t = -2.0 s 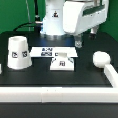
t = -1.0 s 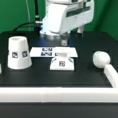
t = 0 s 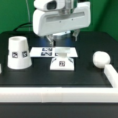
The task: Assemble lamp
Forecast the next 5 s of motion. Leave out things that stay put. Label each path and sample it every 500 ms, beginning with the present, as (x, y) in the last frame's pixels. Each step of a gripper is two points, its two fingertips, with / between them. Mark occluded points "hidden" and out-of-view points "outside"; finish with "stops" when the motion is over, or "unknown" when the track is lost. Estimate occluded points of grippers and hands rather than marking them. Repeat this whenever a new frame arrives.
white square lamp base: (62, 60) (62, 60) (62, 60) (62, 60) (63, 60) (65, 60) (76, 65) (90, 73) (99, 79) (100, 80) (100, 80)
gripper: (55, 46)/(72, 41) (53, 45)/(72, 43) (52, 48)/(72, 48) (53, 53)/(73, 53) (55, 53)/(70, 53) (55, 53)/(70, 53) (68, 58)/(84, 57) (81, 67)/(99, 65) (89, 73)/(109, 71) (91, 74)/(110, 72) (88, 75)/(113, 72)

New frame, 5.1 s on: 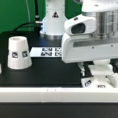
gripper: (88, 75)/(113, 72) (87, 60)/(111, 58) (93, 55)/(115, 53) (94, 56)/(115, 54) (94, 56)/(114, 54) (92, 56)/(112, 55) (91, 55)/(110, 54) (91, 57)/(111, 56) (90, 60)/(109, 59) (93, 61)/(109, 60) (93, 60)/(109, 58)

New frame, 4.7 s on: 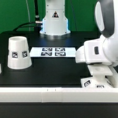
white lamp bulb: hidden hidden (101, 45) (102, 47) (104, 39) (106, 35) (105, 40) (104, 38) (103, 37) (103, 41) (102, 45)
gripper: (93, 61)/(109, 60) (92, 54)/(108, 52) (92, 45)/(109, 43) (92, 49)/(111, 46) (93, 31)/(113, 29) (94, 33)/(115, 30) (93, 37)/(114, 35) (93, 34)/(112, 33) (93, 32)/(112, 31) (95, 34)/(112, 34) (93, 40)/(110, 39)

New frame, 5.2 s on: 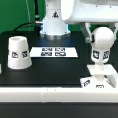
white lamp bulb: (102, 47) (101, 49) (101, 51) (100, 50) (100, 50) (100, 50) (100, 50) (100, 50) (100, 50) (101, 51) (101, 51)
gripper: (93, 42)/(110, 41) (92, 47)/(109, 46) (92, 47)/(110, 46) (91, 41)/(111, 40) (91, 32)/(112, 31) (92, 36)/(111, 33) (89, 42)/(109, 39) (90, 47)/(109, 43) (92, 47)/(108, 44) (91, 47)/(110, 45) (90, 47)/(113, 46)

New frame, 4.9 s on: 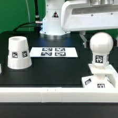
white lamp bulb: (101, 51) (102, 51) (102, 51) (103, 52) (103, 52) (104, 52) (104, 52) (104, 52) (104, 52) (103, 52) (104, 53)
gripper: (90, 47)/(113, 46) (92, 46)/(114, 47) (95, 45)/(114, 47) (95, 44)/outside (93, 45)/outside (92, 47)/(115, 43) (95, 48)/(111, 43) (99, 48)/(105, 42) (110, 50)/(104, 44) (115, 52)/(101, 46) (113, 52)/(102, 47)

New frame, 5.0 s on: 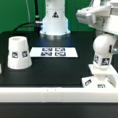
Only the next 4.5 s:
white lamp bulb: (104, 53) (102, 53) (102, 52) (102, 52) (101, 52) (101, 53) (101, 53) (102, 53) (102, 53) (102, 54)
gripper: (113, 52)/(102, 47) (106, 52)/(102, 47) (101, 52)/(108, 47) (97, 51)/(110, 48) (91, 50)/(112, 49) (89, 49)/(112, 51) (89, 49)/(110, 52) (93, 47)/(109, 53) (95, 47)/(108, 53) (90, 47)/(114, 52)

